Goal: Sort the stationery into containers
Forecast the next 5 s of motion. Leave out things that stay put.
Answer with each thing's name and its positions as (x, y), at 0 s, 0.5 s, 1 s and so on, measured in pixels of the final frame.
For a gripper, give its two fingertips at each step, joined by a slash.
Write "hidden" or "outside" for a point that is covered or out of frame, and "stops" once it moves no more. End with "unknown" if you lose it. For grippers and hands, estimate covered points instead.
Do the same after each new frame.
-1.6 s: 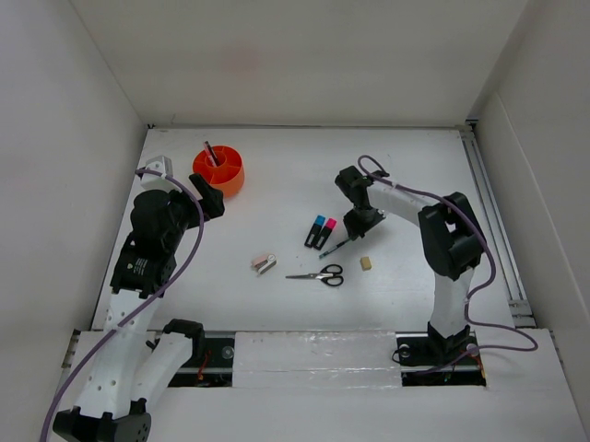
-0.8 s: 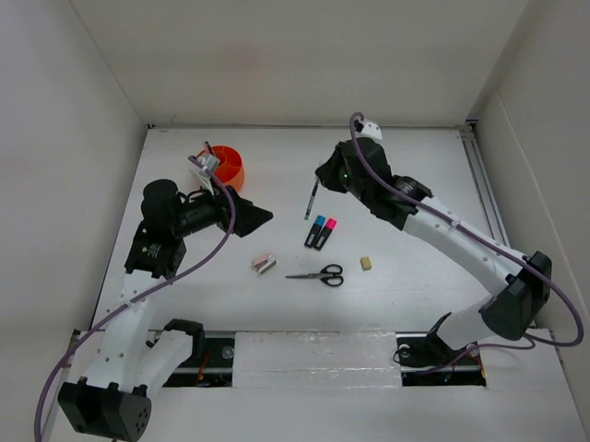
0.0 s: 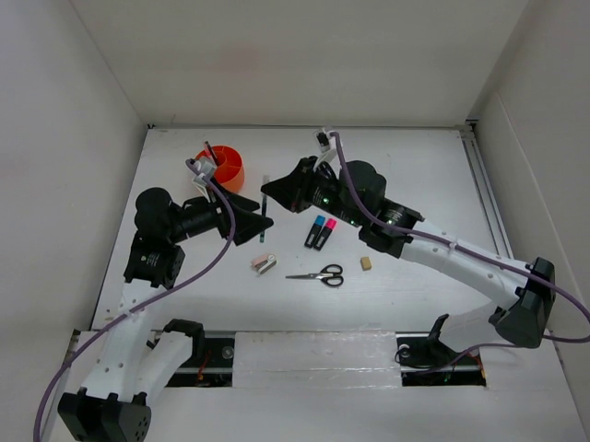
slim pen with clear cap: (264, 209) (257, 219) (251, 222) hidden hidden hidden hidden hidden hidden hidden (212, 156)
robot's left gripper: (259, 204)/(272, 219) (257, 205)/(267, 215) (264, 213)/(265, 214) (249, 178)/(250, 178) (200, 115)/(202, 114) (200, 110)/(202, 109) (209, 125)/(210, 125) (207, 136)/(209, 136) (206, 139)/(213, 136) (196, 136)/(222, 127) (180, 79)/(214, 63)
robot's right gripper: (263, 186)/(265, 185) (249, 204)/(250, 203) (251, 205)/(252, 203) (301, 200)/(319, 177) (351, 236)/(366, 212) (373, 252)/(387, 229) (364, 256)/(380, 234) (360, 258)/(377, 238) (362, 258)/(377, 239) (362, 258)/(378, 238) (352, 233)/(383, 229)

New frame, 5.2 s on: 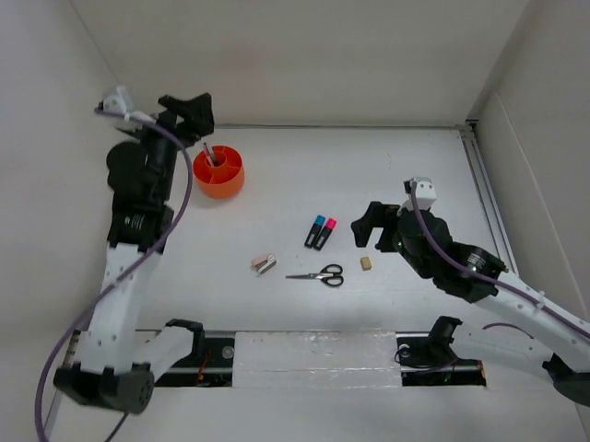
robot's left gripper: (175, 109)/(207, 95) (188, 172)/(218, 158) (189, 202)/(220, 192) (197, 202)/(228, 194) (200, 202)/(231, 195) (201, 202)/(232, 195) stops
robot's right gripper: (353, 223)/(386, 224) (356, 244)/(386, 244) (355, 259)/(379, 261) (356, 265)/(376, 266) (354, 264)/(370, 264) (349, 263)/(364, 263) (348, 264)/(363, 264) (349, 265)/(362, 265) (347, 268)/(359, 269) stops

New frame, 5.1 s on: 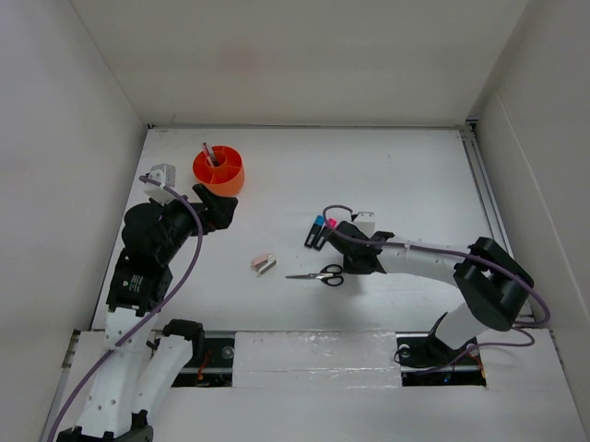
small tan eraser: hidden (337, 252) (315, 248) (282, 247) (271, 244) (270, 243) hidden hidden hidden (252, 215) hidden
robot's left gripper: (205, 203)/(236, 198) (225, 204)/(252, 204) (257, 223)/(273, 229) (262, 229)/(275, 236) (262, 231)/(274, 235) (264, 232)/(271, 234) (266, 232)/(270, 233) (268, 233)/(269, 233) (267, 232)/(268, 232) (254, 217)/(256, 217) (218, 153)/(220, 153)
robot's right gripper: (349, 268)/(356, 269) (337, 261)/(344, 260) (307, 261)/(312, 255) (280, 256)/(283, 248) (268, 248)/(271, 240) (265, 247)/(268, 238) (264, 245)/(268, 236) (262, 239)/(267, 231) (261, 239)/(265, 231) (262, 249)/(274, 228) (291, 248)/(306, 225)

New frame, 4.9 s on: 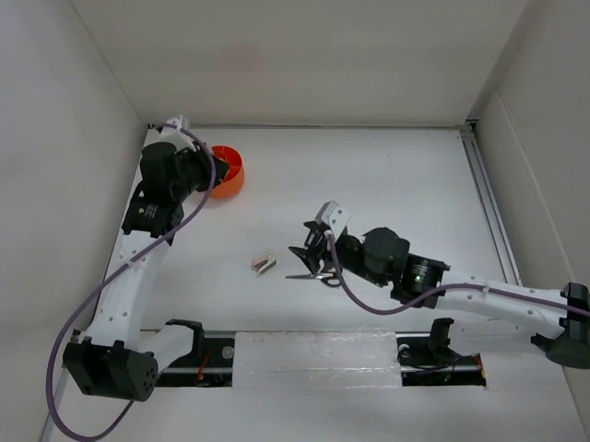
robot's left gripper: (224, 165)/(227, 164) (171, 122)/(173, 121) (188, 129)/(189, 128) (199, 137)/(200, 137) (202, 142)/(204, 142) (203, 148)/(206, 147) (204, 151)/(207, 151) (186, 132)/(192, 130) (126, 120)/(152, 98) (162, 156)/(181, 138) (171, 194)/(188, 168)
robot's right gripper: (288, 247)/(303, 224) (316, 266)/(328, 238) (315, 289)/(327, 251) (319, 290)/(331, 252) (329, 290)/(341, 252) (334, 291)/(345, 253) (332, 290)/(344, 253) (327, 284)/(343, 249) (319, 230)/(353, 222) (332, 218)/(363, 220) (320, 223)/(349, 231)

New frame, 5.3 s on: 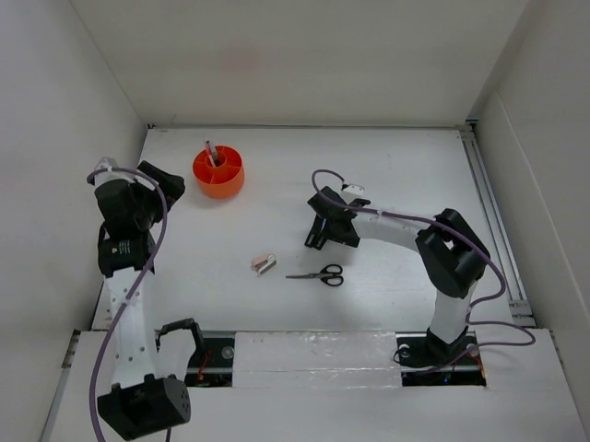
pink-capped black highlighter: (324, 234) (325, 234) (326, 235) (327, 237) (312, 236) (271, 226) (243, 225) (238, 228) (218, 212) (191, 173) (181, 147)
robot's left gripper: (157, 202)/(180, 178) (165, 206)/(189, 184) (166, 206)/(190, 185) (167, 206)/(191, 185) (206, 203)/(230, 191) (220, 225)/(241, 216) (223, 225)/(240, 217) (232, 221)/(234, 221) (218, 214)/(221, 213) (176, 161)/(179, 158) (172, 135)/(175, 133)
robot's right gripper: (322, 231)/(348, 239) (321, 230)/(345, 238) (319, 239)/(341, 245) (324, 241)/(332, 243) (317, 247)/(325, 247) (276, 234)/(283, 231) (242, 236)/(249, 232) (235, 242)/(242, 238) (224, 250)/(250, 232) (269, 241)/(297, 225) (300, 247)/(327, 230)

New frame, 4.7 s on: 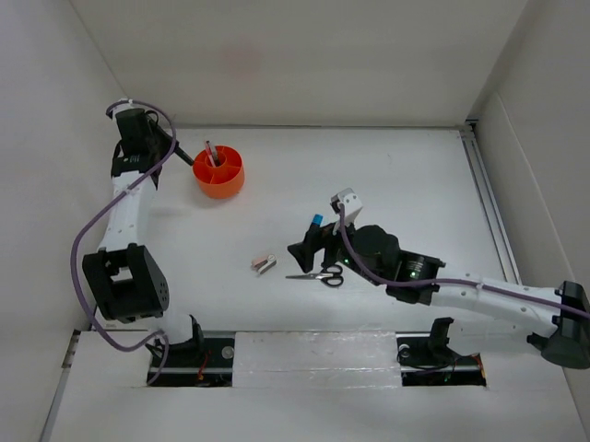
pink-capped black highlighter: (181, 153) (182, 143) (192, 157) (197, 166) (199, 171) (200, 172) (201, 172) (201, 172) (201, 172) (201, 172) hidden
blue-capped black highlighter: (313, 230) (313, 230) (313, 230) (313, 230) (313, 230) (313, 230) (313, 230) (312, 230) (312, 230) (313, 233) (291, 208)
robot's left gripper: (170, 142)/(173, 140) (172, 133)/(175, 131) (185, 151)/(188, 149) (186, 155)/(189, 153) (193, 167)/(197, 164) (170, 159)/(196, 139) (139, 136)/(169, 111) (151, 140)/(180, 118) (151, 140)/(181, 117) (177, 138)/(205, 121) (234, 191)/(250, 179)
robot's right gripper: (288, 245)/(315, 229) (302, 248)/(330, 232) (302, 250)/(329, 234) (304, 248)/(332, 232) (305, 248)/(332, 232) (295, 246)/(325, 233) (289, 230)/(318, 232) (303, 230)/(327, 235) (310, 233)/(318, 234) (311, 239)/(319, 239) (287, 206)/(295, 203)

